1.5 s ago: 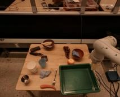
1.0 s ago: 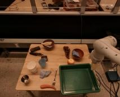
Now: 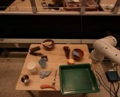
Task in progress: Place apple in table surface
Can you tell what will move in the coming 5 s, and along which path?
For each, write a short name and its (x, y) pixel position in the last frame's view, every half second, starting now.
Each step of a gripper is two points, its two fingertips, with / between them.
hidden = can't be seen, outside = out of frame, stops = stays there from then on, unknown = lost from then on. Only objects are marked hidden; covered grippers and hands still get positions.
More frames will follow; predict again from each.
robot's right gripper: (92, 69)/(89, 57) (92, 69)/(89, 57) (92, 68)/(89, 57) (89, 61)/(82, 52) (85, 54)/(77, 47) (85, 54)/(76, 48) (85, 54)/(76, 49) (79, 56)/(69, 54) (77, 58)/(68, 57) (77, 61)/(67, 60) (76, 62)/(67, 61)

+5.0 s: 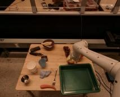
orange-red apple: (71, 62) (71, 61) (71, 61) (71, 58) (74, 51) (75, 45) (72, 45) (65, 50) (58, 54) (58, 56) (57, 58)
robot's right gripper: (76, 62)/(67, 61) (75, 62)/(66, 61) (73, 62)/(66, 61) (71, 60)/(70, 59) (72, 52)/(71, 51) (75, 43)/(75, 42) (72, 42)/(71, 42) (62, 48)/(62, 47) (57, 53)/(57, 53) (58, 54)/(53, 55) (62, 56)/(52, 57)

